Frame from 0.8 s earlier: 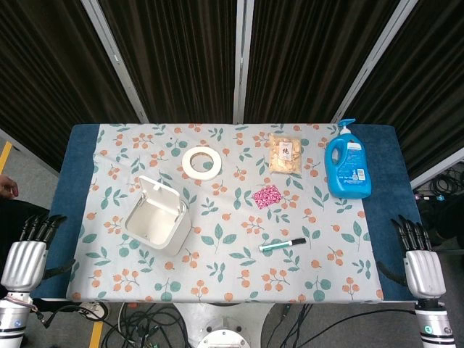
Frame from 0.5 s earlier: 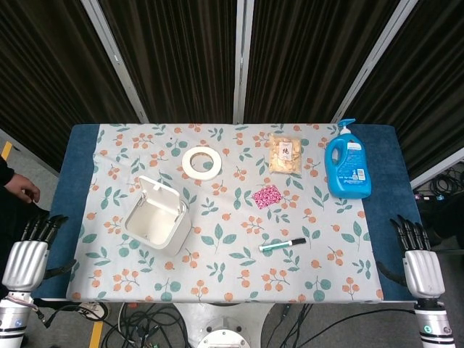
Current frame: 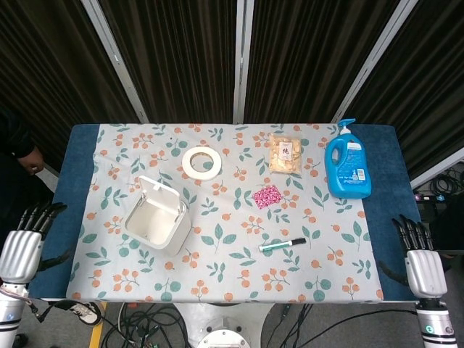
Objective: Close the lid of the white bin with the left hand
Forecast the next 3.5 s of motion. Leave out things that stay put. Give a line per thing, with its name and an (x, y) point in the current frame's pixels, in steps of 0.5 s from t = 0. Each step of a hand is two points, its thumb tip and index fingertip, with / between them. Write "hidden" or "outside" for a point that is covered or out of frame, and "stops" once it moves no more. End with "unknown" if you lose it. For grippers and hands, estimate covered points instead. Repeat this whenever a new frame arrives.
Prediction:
white bin lid: (160, 194) (160, 194) (160, 194) (158, 198) (156, 208) (154, 217) stops
left robot hand: (71, 250)/(67, 206) (115, 209)/(122, 174) (153, 209)/(171, 182) (153, 216)/(173, 192) (144, 229)/(164, 205) (134, 238)/(152, 214) (131, 245)/(149, 221) (125, 238)/(141, 213)
human hand: (33, 174)/(39, 170) (29, 194)/(34, 191) (24, 205)/(29, 201) (36, 193)/(42, 186) (36, 188)/(41, 181) (29, 210)/(34, 203) (23, 209)/(33, 204) (36, 186)/(41, 181)

